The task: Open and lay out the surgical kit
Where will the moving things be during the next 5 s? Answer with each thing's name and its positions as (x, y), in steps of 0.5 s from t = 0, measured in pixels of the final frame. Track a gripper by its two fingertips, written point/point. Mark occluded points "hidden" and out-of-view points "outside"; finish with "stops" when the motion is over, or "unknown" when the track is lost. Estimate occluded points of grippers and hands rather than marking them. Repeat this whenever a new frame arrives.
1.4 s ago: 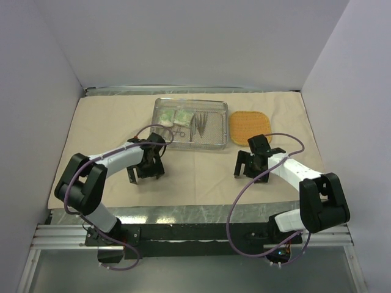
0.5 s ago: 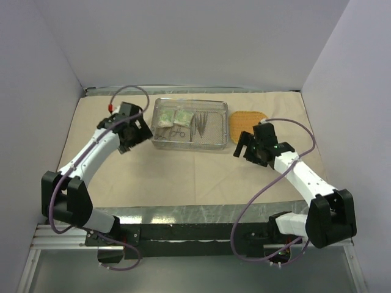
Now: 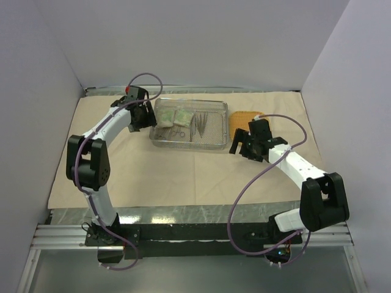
metal mesh instrument tray: (189, 123) (186, 123) (182, 123) (175, 123) (147, 121) (127, 120) (118, 120) (115, 120) stops
steel tweezers: (205, 123) (201, 122) (198, 121) (190, 121) (164, 120) (145, 119) (136, 118) (133, 118) stops
steel tweezers: (201, 125) (198, 124) (194, 124) (187, 123) (161, 122) (142, 121) (133, 120) (130, 120) stops
steel tweezers: (198, 124) (194, 123) (191, 123) (184, 122) (158, 121) (139, 120) (130, 120) (127, 120) stops
robot's left gripper: (140, 130)/(154, 126) (147, 135)/(153, 134) (150, 136)/(152, 136) (134, 136)/(135, 136) (105, 139)/(109, 138) (84, 138)/(88, 136) (74, 137)/(78, 135) (65, 138)/(78, 132) (61, 148)/(76, 132) (85, 182)/(93, 167) (79, 189)/(83, 174)
robot's right gripper: (230, 152)/(248, 157) (225, 133)/(239, 138) (225, 140)/(226, 141) (210, 137)/(210, 137) (183, 135)/(184, 135) (156, 133)/(168, 133) (187, 137)/(202, 137) (207, 153)/(224, 152) (213, 159)/(230, 158) (209, 166)/(225, 163) (210, 174)/(226, 171)

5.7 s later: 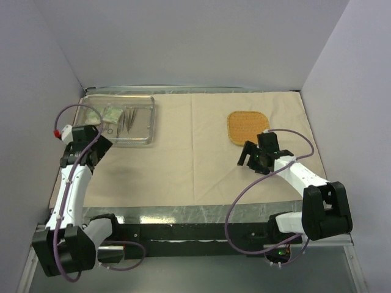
orange woven mat: (249, 128) (249, 128) (249, 128) (250, 127) (261, 114) (268, 105) (271, 104) stops
robot's left gripper: (92, 162)/(106, 146) (122, 154)/(140, 144) (142, 148)/(162, 146) (138, 148)/(158, 145) (138, 147)/(158, 145) (138, 147)/(158, 145) (137, 145)/(158, 142) (119, 139)/(138, 132) (112, 116)/(128, 107) (126, 114)/(135, 110) (132, 114)/(136, 113)
robot's right gripper: (238, 164)/(255, 171) (244, 168)/(259, 180) (232, 127)/(247, 136) (208, 143)/(224, 145) (237, 123)/(254, 125) (246, 115)/(262, 118) (231, 110)/(247, 114) (251, 108)/(265, 116) (235, 106)/(250, 114) (217, 135)/(234, 140) (217, 137)/(233, 142)

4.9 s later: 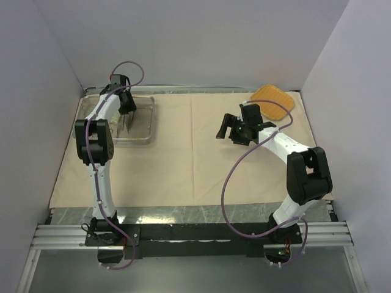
steel tweezers: (133, 118) (134, 118) (136, 118) (137, 102) (171, 111) (173, 117) stops
robot's left gripper: (129, 113)/(135, 111) (135, 116)/(139, 116) (137, 116)/(137, 116) (137, 98)/(137, 98) (176, 108)/(176, 108) (172, 114)/(172, 114) (174, 114)/(174, 114) (171, 115)/(176, 116) (173, 116)/(179, 116) (168, 110)/(176, 109) (129, 103)/(134, 101)

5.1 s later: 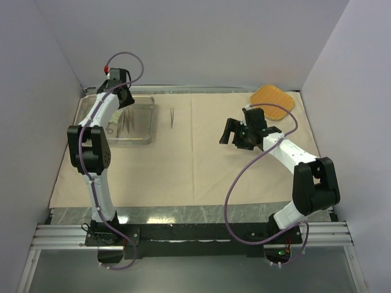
steel tweezers: (132, 120) (132, 120) (132, 120) hidden hidden hidden hidden (178, 118) stops
robot's left gripper: (126, 105)/(131, 103) (132, 121)/(135, 120) (131, 129)/(133, 128) (135, 129)/(135, 129) (142, 122)/(142, 122) (179, 119)/(179, 119) (179, 127)/(179, 127) (178, 127)/(178, 127) (177, 127)/(178, 127) (176, 127)/(179, 127) (167, 109)/(174, 108)

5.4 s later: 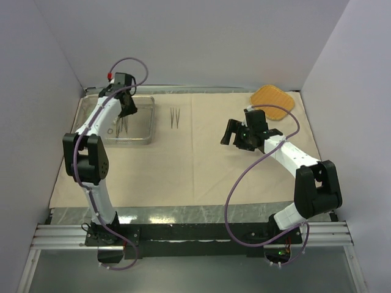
steel tweezers: (126, 123) (126, 123) (128, 123) (131, 123) (131, 123) (131, 123) (132, 124) (133, 124) (134, 125) hidden hidden
robot's left gripper: (126, 115)/(132, 113) (124, 129)/(129, 127) (130, 127)/(133, 126) (134, 130)/(138, 129) (128, 117)/(132, 115) (132, 122)/(135, 120) (132, 124)/(135, 122) (134, 126)/(137, 125) (136, 128)/(138, 127) (137, 130)/(137, 130) (137, 122)/(137, 122)

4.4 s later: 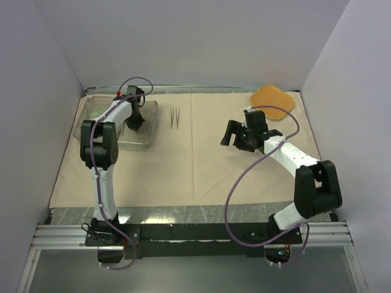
robot's left gripper: (137, 130)/(137, 129) (137, 126)/(137, 126) (155, 115)/(155, 115) (184, 121)/(184, 121) (183, 123)/(183, 123) (183, 126)/(183, 126) (184, 126)/(184, 126) (182, 125)/(185, 125) (181, 120)/(185, 120) (180, 114)/(185, 114) (181, 125)/(184, 125)

